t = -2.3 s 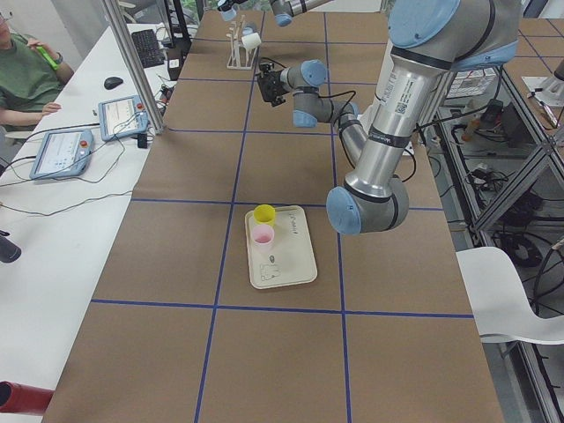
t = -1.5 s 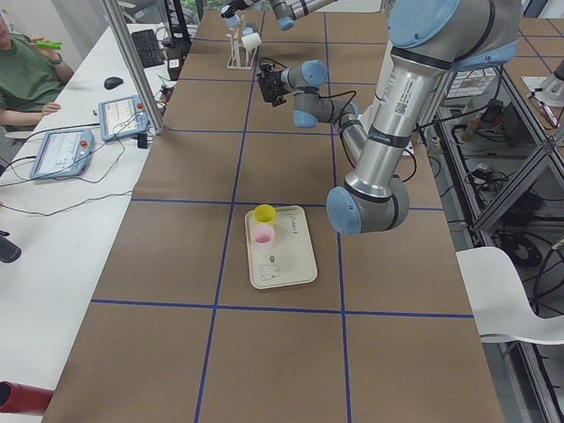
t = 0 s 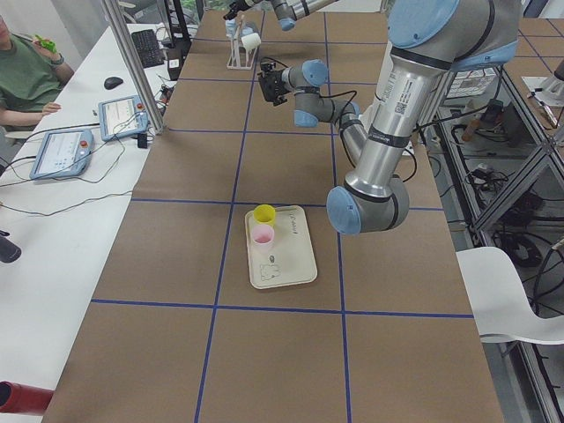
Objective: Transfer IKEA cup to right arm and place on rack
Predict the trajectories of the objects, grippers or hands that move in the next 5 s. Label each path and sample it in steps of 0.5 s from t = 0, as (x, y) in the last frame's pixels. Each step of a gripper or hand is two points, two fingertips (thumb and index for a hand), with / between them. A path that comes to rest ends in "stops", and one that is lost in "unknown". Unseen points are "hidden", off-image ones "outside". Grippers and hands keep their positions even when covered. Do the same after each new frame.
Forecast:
green-handled reacher tool: (21, 38) (34, 43) (39, 44) (37, 42) (37, 43) (37, 44) (38, 43) (38, 46) (38, 51) (36, 52) (31, 50)
robot's left gripper: (267, 98)/(260, 76) (266, 95)/(258, 72) (255, 103)/(248, 80) (254, 148)/(250, 125) (258, 210)/(259, 187) (265, 246)/(267, 222) (265, 253)/(266, 229) (261, 253)/(262, 229) (260, 254)/(261, 236) stops
robot's right gripper: (225, 18)/(230, 7) (222, 14)/(227, 4) (219, 2)/outside outside/(229, 2) (230, 10)/(236, 17) (234, 20)/(241, 28) (236, 23)/(242, 31) (236, 25)/(242, 32) stops

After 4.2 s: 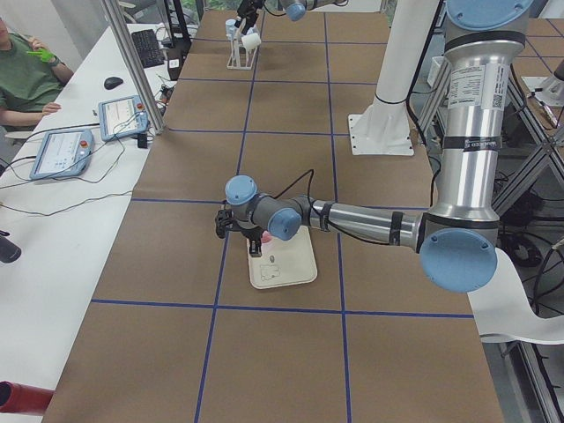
pink cup: (263, 238) (263, 238) (263, 238) (261, 237) (233, 221) (204, 206) (194, 180) (208, 139) (221, 100) (233, 90) (246, 80)
green-handled reacher tool: (38, 54) (33, 51) (29, 48) (25, 45) (27, 40) (29, 35) (29, 32) (28, 33) stops
robot's left gripper: (259, 255)/(260, 238) (259, 253)/(260, 239) (259, 251)/(259, 240) (259, 248)/(260, 242) (253, 243)/(253, 243) (212, 230)/(212, 229) (196, 183)/(196, 183) (211, 135)/(211, 135) (230, 108)/(230, 108) (241, 90)/(241, 90) (258, 80)/(258, 79)
robot's right gripper: (236, 28)/(243, 35) (237, 28)/(243, 35) (237, 29)/(243, 35) (237, 29)/(243, 35) (236, 28)/(243, 35) (236, 26)/(242, 33) (237, 28)/(243, 35) (239, 27)/(246, 37) (244, 32)/(251, 45) (257, 44)/(263, 60) (259, 50)/(266, 66)

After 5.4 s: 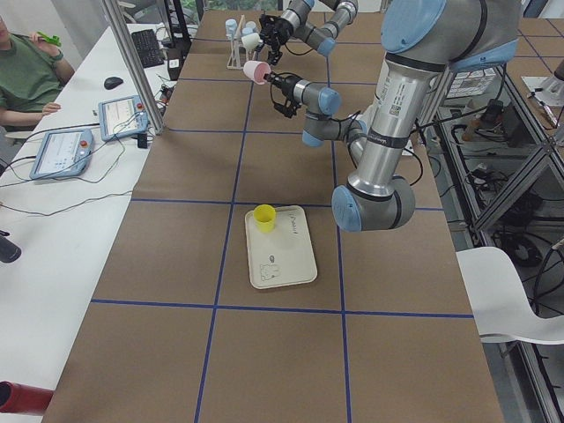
pink cup: (256, 71) (261, 68) (265, 65) (270, 62) (269, 61) (268, 61) (267, 60) (266, 59) (264, 58) (254, 49) (242, 35)
green-handled reacher tool: (25, 36) (28, 37) (31, 39) (34, 39) (33, 34) (32, 29) (34, 27) (40, 29) (46, 31) (52, 33) (46, 35)
hand on the left: (55, 104)/(61, 108) (55, 104)/(61, 108) (55, 104)/(61, 108) (54, 103)/(60, 107) (46, 89)/(52, 92) (37, 74)/(44, 78) (34, 67)/(41, 71) (38, 70)/(44, 74) (41, 73)/(48, 77) (38, 76)/(43, 79) (36, 77)/(42, 80)
robot's left gripper: (265, 77)/(265, 77) (276, 71)/(276, 71) (279, 67)/(278, 67) (278, 67)/(278, 67) (278, 67)/(278, 67) (277, 66)/(277, 66) (277, 67)/(276, 67) (277, 68)/(277, 67) (278, 67)/(274, 63) (282, 72)/(270, 60) (279, 79)/(270, 61)
robot's right gripper: (256, 52)/(263, 69) (254, 55)/(261, 71) (254, 56)/(261, 72) (254, 55)/(261, 71) (254, 55)/(261, 71) (254, 55)/(261, 71) (255, 54)/(261, 70) (255, 54)/(262, 71) (254, 58)/(259, 70) (241, 44)/(245, 56) (223, 25)/(227, 33)

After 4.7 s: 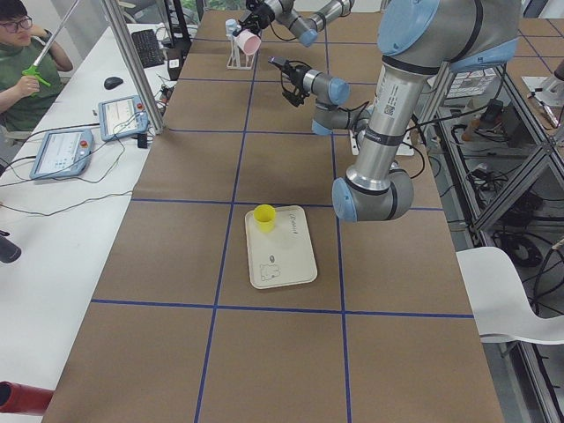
pink cup: (248, 42) (239, 31) (231, 19) (226, 13) (228, 16) (228, 20) (228, 24) (230, 29) (230, 32) stops
green-handled reacher tool: (55, 34) (40, 36) (26, 38) (17, 41) (16, 47) (19, 45) (22, 45) (25, 48) (24, 43) stops
hand on the left: (34, 77)/(39, 79) (38, 77)/(44, 80) (43, 77)/(50, 81) (46, 80)/(53, 84) (47, 86)/(54, 90) stops
hand on the right: (36, 34)/(28, 30) (33, 39)/(25, 34) (29, 44)/(22, 38) (26, 49)/(19, 42) (23, 54)/(15, 48) (24, 51)/(17, 43) (25, 50)/(18, 41) (26, 50)/(18, 43) (26, 47)/(19, 38) stops
robot's left gripper: (281, 73)/(270, 60) (277, 83)/(270, 63) (271, 95)/(267, 72) (261, 106)/(256, 83) (260, 109)/(254, 86) (260, 110)/(254, 88) (261, 112)/(255, 90) (261, 113)/(255, 91) (261, 112)/(255, 90) (260, 110)/(255, 88) (247, 125)/(243, 104)
robot's right gripper: (233, 36)/(238, 47) (217, 17)/(221, 24) (209, 3)/(214, 2) (216, 10)/(221, 3) (216, 12)/(221, 4) (215, 17)/(220, 9) (216, 19)/(220, 11) (218, 24)/(222, 16) (219, 26)/(224, 16) (218, 15)/(222, 7) (220, 3)/(224, 2)

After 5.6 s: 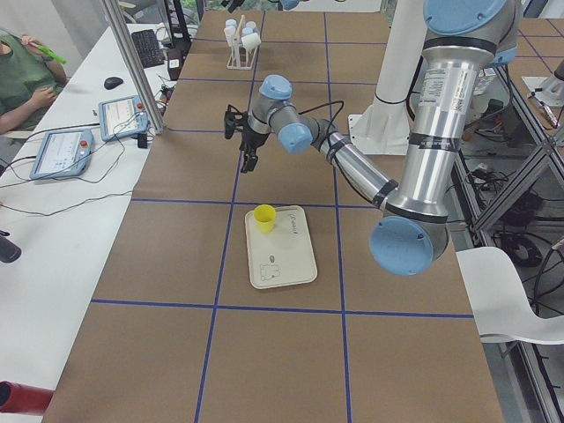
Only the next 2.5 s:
green-handled reacher tool: (22, 40) (28, 41) (32, 41) (32, 41) (37, 48) (27, 33)
robot's left gripper: (243, 172)/(242, 152) (256, 209)/(255, 188) (259, 225)/(257, 204) (260, 232)/(258, 211) (264, 231)/(263, 211) (267, 231)/(266, 220)
robot's right gripper: (223, 7)/(229, 12) (229, 21)/(236, 29) (233, 27)/(239, 35) stops

